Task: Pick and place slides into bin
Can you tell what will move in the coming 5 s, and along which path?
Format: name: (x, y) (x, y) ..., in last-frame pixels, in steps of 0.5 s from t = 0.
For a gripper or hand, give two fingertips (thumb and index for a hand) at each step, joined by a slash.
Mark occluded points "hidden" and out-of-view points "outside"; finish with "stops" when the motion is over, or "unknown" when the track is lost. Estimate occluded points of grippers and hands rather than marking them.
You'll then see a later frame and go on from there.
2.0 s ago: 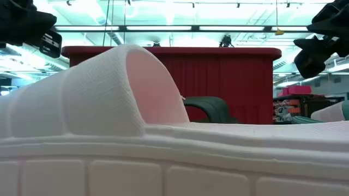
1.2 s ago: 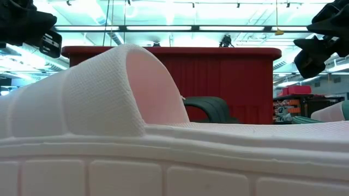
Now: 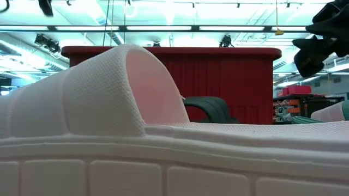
pink slide: (335, 117) (335, 117) (335, 117) (335, 117) (335, 117) (335, 117) (335, 117) (345, 117) (247, 3) hidden hidden
robot's right gripper: (304, 32)/(291, 44) outside outside outside outside outside outside outside outside outside (220, 59)/(220, 59)

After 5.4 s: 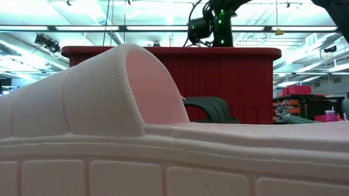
pink slide: (174, 136) (174, 136) (174, 136) (174, 136) (174, 136) (174, 136) (181, 134) (191, 134) (214, 101) (237, 46) hidden
robot's left gripper: outside outside outside outside outside outside (69, 135)/(108, 94) (80, 122)/(116, 79) (139, 105)/(142, 101) outside outside
robot's right gripper: (229, 84)/(229, 84) (231, 95)/(231, 94) (232, 90)/(233, 87) (233, 20)/(235, 27) outside outside outside outside outside outside outside

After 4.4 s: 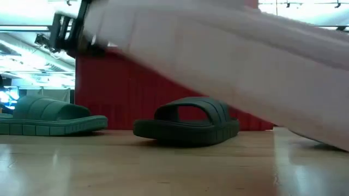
pink slide: (237, 46) hidden hidden hidden hidden hidden (233, 3) hidden hidden hidden hidden
robot's left gripper: (172, 14)/(173, 13) outside outside outside outside outside outside outside stops
robot's right gripper: outside outside outside outside outside outside outside (225, 38)/(226, 35) (210, 59)/(212, 58) (209, 90)/(211, 89) (203, 97)/(210, 95)

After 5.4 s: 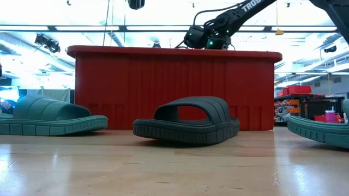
robot's left gripper: outside (172, 11)/outside (175, 48)/(175, 48) (196, 80)/(196, 80) (188, 105)/(188, 105) (181, 104)/(181, 104) (188, 89)/(188, 89) (181, 17)/(181, 16) outside outside (125, 1)/outside
robot's right gripper: (194, 93)/(202, 93) (196, 54)/(200, 56) outside (203, 18)/(203, 19) (210, 19)/(210, 19) (211, 19)/(211, 19) (219, 23)/(219, 23) outside outside outside outside

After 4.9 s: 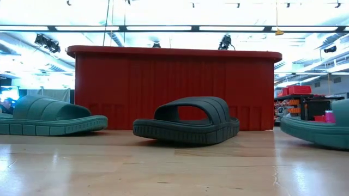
green slide: (328, 128) (321, 126) (298, 124) (283, 115) (275, 51) (243, 5) (198, 12) hidden hidden hidden hidden
black slide: (189, 122) (189, 122) (191, 123) (172, 126) (140, 129) (129, 130) stops
robot's left gripper: (125, 1)/outside outside outside outside outside outside outside outside outside outside outside
robot's right gripper: outside outside (282, 93)/(296, 103) (252, 94)/(254, 95) outside outside outside (159, 44)/(159, 44) (147, 69)/(147, 69) (150, 84)/(150, 84) (148, 87)/(149, 88)

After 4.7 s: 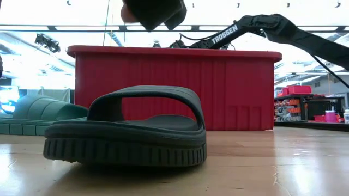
green slide: (48, 118) (48, 118) (48, 118) (48, 118) (48, 118) (48, 118) (48, 118) (48, 118) (48, 118) (48, 119) (69, 118)
human hand on the right: (150, 14)/(125, 17) (143, 16)/(122, 25) (143, 6)/(124, 11) outside outside outside outside outside outside outside outside
robot's left gripper: outside outside outside outside outside outside outside outside (70, 63)/(81, 58) (40, 96)/(55, 96) (59, 118)/(77, 115)
robot's right gripper: (149, 88)/(150, 88) (146, 85)/(149, 87) (145, 85)/(150, 87) (148, 53)/(150, 57) outside/(181, 3) outside outside outside outside outside outside/(227, 0)

